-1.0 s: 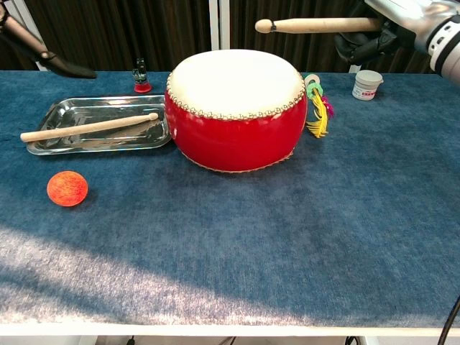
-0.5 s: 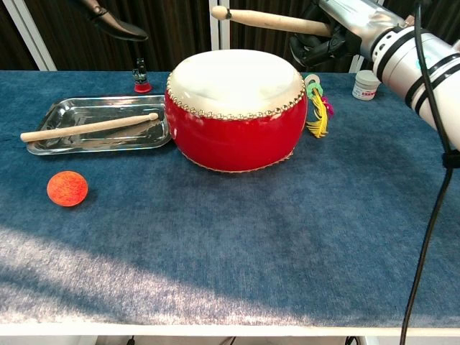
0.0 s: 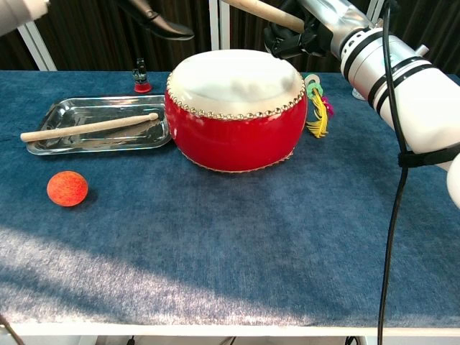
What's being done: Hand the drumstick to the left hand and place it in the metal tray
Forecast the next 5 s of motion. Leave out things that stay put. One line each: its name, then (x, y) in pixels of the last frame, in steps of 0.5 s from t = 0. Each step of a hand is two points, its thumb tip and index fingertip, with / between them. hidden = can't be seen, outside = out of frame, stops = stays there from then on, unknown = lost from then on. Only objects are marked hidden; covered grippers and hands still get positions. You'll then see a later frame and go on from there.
wooden drumstick: (247, 5) (234, 7) (232, 10) (234, 11) (236, 10) (259, 1) hidden hidden (53, 69) (79, 100) (85, 116)
left robot hand: (193, 34)/(165, 0) (234, 24)/(205, 0) (244, 17)/(220, 0) (245, 14)/(231, 0) (239, 9)/(227, 0) (216, 0)/(201, 0) outside outside (32, 66)/(17, 58) (66, 98)/(54, 91) (77, 115)/(69, 106)
right robot hand: (269, 46)/(272, 28) (258, 47)/(262, 30) (255, 51)/(258, 33) (257, 52)/(259, 34) (259, 50)/(262, 32) (260, 58)/(264, 17) (322, 26)/(325, 3) outside outside outside outside

